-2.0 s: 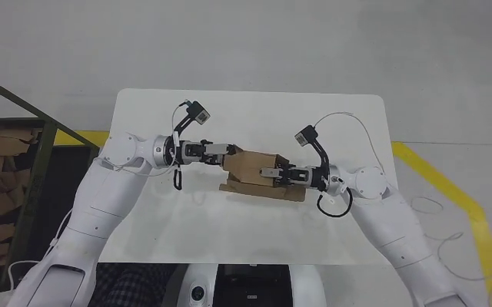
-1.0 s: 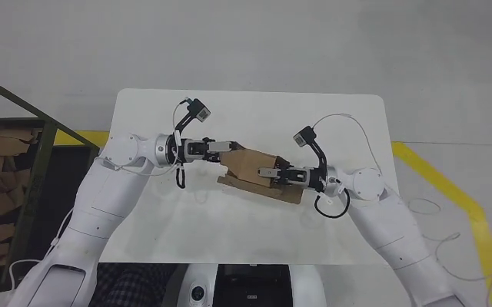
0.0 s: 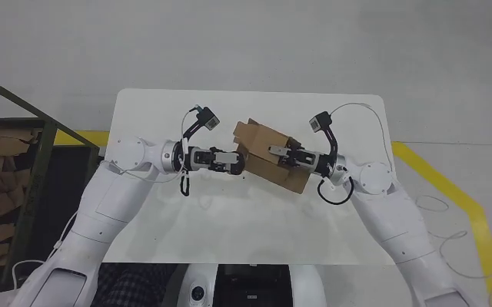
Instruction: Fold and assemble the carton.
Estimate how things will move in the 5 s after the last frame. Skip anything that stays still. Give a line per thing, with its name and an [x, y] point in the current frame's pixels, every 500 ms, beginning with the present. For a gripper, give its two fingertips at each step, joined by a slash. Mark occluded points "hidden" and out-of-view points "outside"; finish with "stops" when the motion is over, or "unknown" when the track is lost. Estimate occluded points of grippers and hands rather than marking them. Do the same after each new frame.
brown cardboard carton: [269, 156] [269, 154] [268, 153] [265, 161] [263, 168] [260, 174] [259, 175] [264, 169] [270, 162] [276, 155] [270, 163]
robot's left gripper: [244, 164]/[237, 158] [247, 163]/[242, 156] [243, 160]/[236, 153] [226, 152]/[221, 141] [233, 150]/[227, 138] [235, 154]/[223, 140] [242, 159]/[228, 146] [248, 163]/[235, 151] [243, 160]/[232, 147] [234, 159]/[222, 145] [236, 155]/[221, 140]
robot's right gripper: [269, 148]/[269, 148] [260, 151]/[260, 151] [264, 148]/[264, 148] [271, 162]/[271, 162] [263, 181]/[263, 181] [260, 180]/[260, 180] [258, 179]/[258, 179] [256, 181]/[256, 181] [262, 175]/[261, 175] [273, 157]/[272, 157] [267, 164]/[267, 164]

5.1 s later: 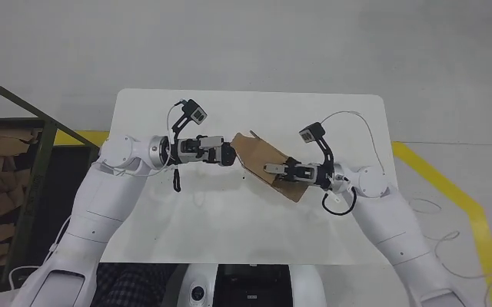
brown cardboard carton: [268, 166] [259, 173] [258, 174] [256, 181] [251, 189] [253, 183] [256, 180] [259, 179] stops
robot's left gripper: [236, 154]/[222, 140] [240, 156]/[226, 143] [240, 157]/[226, 145] [226, 139]/[213, 124] [236, 137]/[221, 121] [238, 153]/[220, 138] [240, 154]/[225, 141] [226, 149]/[222, 147] [225, 154]/[228, 161] [226, 157]/[232, 166] [229, 157]/[233, 162]
robot's right gripper: [264, 167]/[264, 167] [253, 178]/[253, 178] [255, 175]/[255, 175] [253, 187]/[253, 187] [246, 195]/[246, 195] [251, 184]/[251, 184] [252, 182]/[252, 182] stops

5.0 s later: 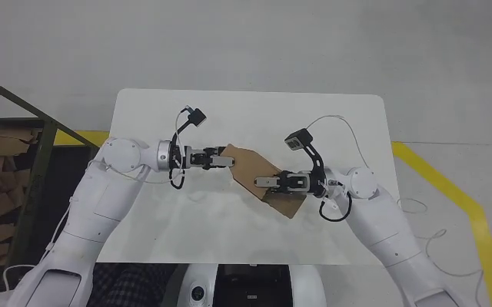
brown cardboard carton: [261, 179] [262, 180] [263, 181] [264, 182] [263, 183] [263, 183] [264, 185] [267, 190] [271, 196] [272, 200] [269, 203]
robot's left gripper: [229, 157]/[233, 162] [227, 156]/[232, 160] [232, 161]/[237, 166] [231, 164]/[237, 170] [235, 167]/[241, 176] [238, 169]/[244, 179] [232, 162]/[239, 170] [223, 155]/[228, 161] [220, 155]/[223, 163] [221, 155]/[224, 163] [221, 150]/[219, 160]
robot's right gripper: [254, 182]/[254, 182] [254, 182]/[254, 182] [253, 181]/[253, 181] [255, 182]/[254, 182] [254, 184]/[254, 184] [255, 183]/[254, 183] [255, 183]/[255, 183] [259, 197]/[259, 197] [260, 205]/[260, 205] [260, 204]/[260, 204] [256, 206]/[256, 206]

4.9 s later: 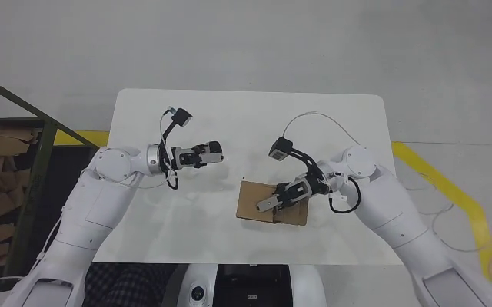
brown cardboard carton: [269, 203] [266, 200] [268, 199] [266, 199] [269, 195] [267, 189] [265, 189] [262, 196] [259, 196] stops
robot's left gripper: [222, 151]/[222, 158] [213, 137]/[211, 170] [229, 151]/[234, 197] [227, 147]/[233, 193] [223, 143]/[229, 189] [238, 156]/[242, 214] [237, 164]/[239, 220] [242, 164]/[244, 219] [246, 167]/[247, 222] [245, 169]/[246, 222] [249, 176]/[249, 217]
robot's right gripper: [257, 209]/[257, 209] [257, 200]/[257, 200] [258, 200]/[258, 200] [259, 199]/[259, 199] [260, 194]/[260, 194] [257, 186]/[257, 186] [255, 187]/[255, 187] [250, 196]/[250, 196] [246, 198]/[246, 198] stops

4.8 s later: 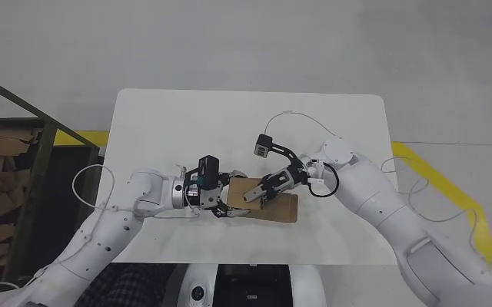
brown cardboard carton: [258, 199] [256, 197] [246, 179] [240, 169] [242, 169] [244, 174] [245, 177] [245, 178] [245, 178] [243, 175] [244, 171]
robot's left gripper: [249, 176]/[249, 217] [246, 174]/[247, 214] [229, 155]/[236, 192] [224, 148]/[234, 185] [226, 150]/[234, 187] [230, 152]/[237, 191] [232, 153]/[239, 192] [232, 154]/[238, 193] [233, 154]/[239, 194] [229, 151]/[236, 190] [228, 147]/[236, 187]
robot's right gripper: [244, 199]/[244, 199] [250, 187]/[247, 196] [279, 170]/[270, 178] [255, 195]/[260, 189] [257, 184]/[257, 184] [250, 180]/[250, 179] [246, 176]/[246, 176] [273, 151]/[273, 151] [247, 170]/[248, 170] [266, 154]/[266, 154] [299, 164]/[299, 164]

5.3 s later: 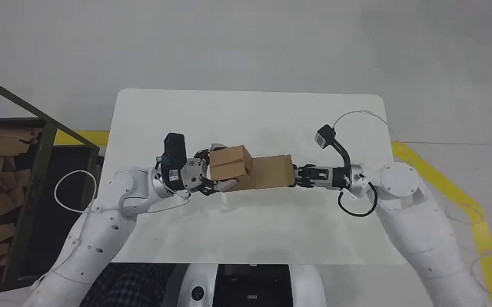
brown cardboard carton: [245, 169] [241, 173] [241, 174] [241, 174] [243, 175] stops
robot's left gripper: [230, 145]/[238, 186] [236, 151]/[244, 191] [236, 152]/[244, 192] [235, 151]/[244, 191] [238, 154]/[246, 195] [239, 156]/[246, 197] [238, 155]/[246, 196] [239, 154]/[246, 195] [240, 156]/[247, 197] [238, 152]/[246, 203] [238, 151]/[247, 206]
robot's right gripper: [280, 174]/[280, 174] [263, 171]/[263, 171] [261, 171]/[262, 175] [260, 171]/[262, 174] [261, 170]/[262, 171] [262, 167]/[264, 168] [265, 167]/[267, 168] [262, 174]/[265, 175] [262, 173]/[264, 173] [260, 174]/[260, 174] [255, 175]/[256, 175]

